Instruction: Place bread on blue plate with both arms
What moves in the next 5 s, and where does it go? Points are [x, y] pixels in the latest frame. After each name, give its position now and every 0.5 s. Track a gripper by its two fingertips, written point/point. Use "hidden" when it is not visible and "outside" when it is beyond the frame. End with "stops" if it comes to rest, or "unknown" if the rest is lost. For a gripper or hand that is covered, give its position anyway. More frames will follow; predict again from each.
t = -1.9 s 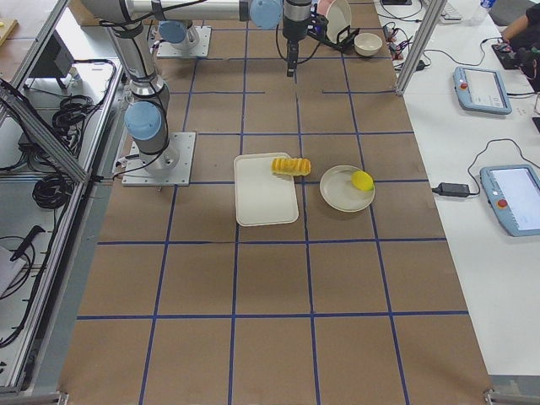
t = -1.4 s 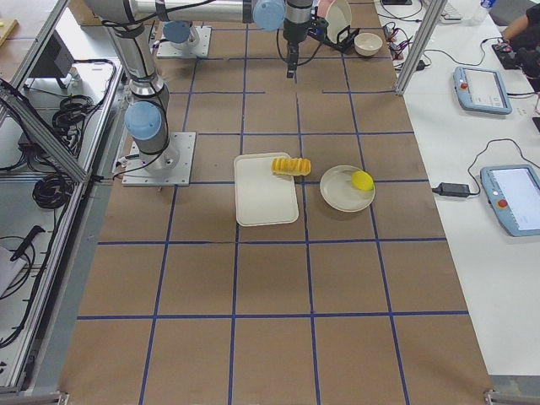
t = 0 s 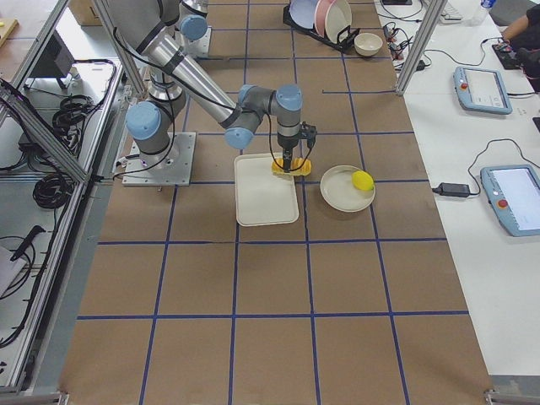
yellow ridged bread: [291, 166] [292, 153] [294, 141] [295, 128] [297, 106] [299, 84] [298, 85] [297, 86] [296, 87] [298, 84] [301, 79]
blue plate: [305, 11] [305, 10] [305, 9] [305, 8] hidden hidden hidden hidden [304, 68] [302, 74] [301, 82]
robot's left gripper: outside outside outside outside outside outside outside [297, 17]/[297, 18] [308, 48]/[308, 48] [306, 64]/[306, 65] [307, 63]/[306, 64]
robot's right gripper: [289, 154]/[288, 172] [285, 157]/[284, 171] [285, 151]/[285, 154] [290, 119]/[290, 121] [292, 85]/[292, 86] [292, 80]/[292, 82] [292, 81]/[292, 83] [291, 83]/[291, 85] [290, 84]/[290, 85] [291, 82]/[291, 84] [296, 76]/[296, 77]

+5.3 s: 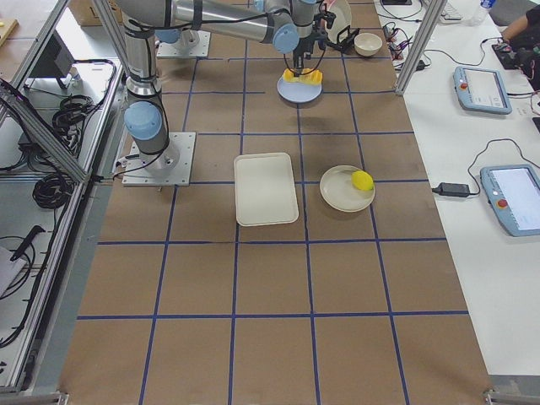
yellow ridged bread: [302, 77] [300, 82] [298, 87] stops
robot's left gripper: [310, 47]/[308, 53] [302, 11]/[300, 21] outside/[295, 3] outside outside stops
robot's right gripper: [296, 74]/[296, 75] [296, 76]/[296, 78] [296, 78]/[297, 85] [302, 73]/[304, 88] [312, 85]/[314, 99] [317, 93]/[320, 108] [310, 96]/[312, 111] [301, 89]/[303, 104] [281, 86]/[282, 101] [295, 69]/[297, 86] [299, 65]/[301, 82]

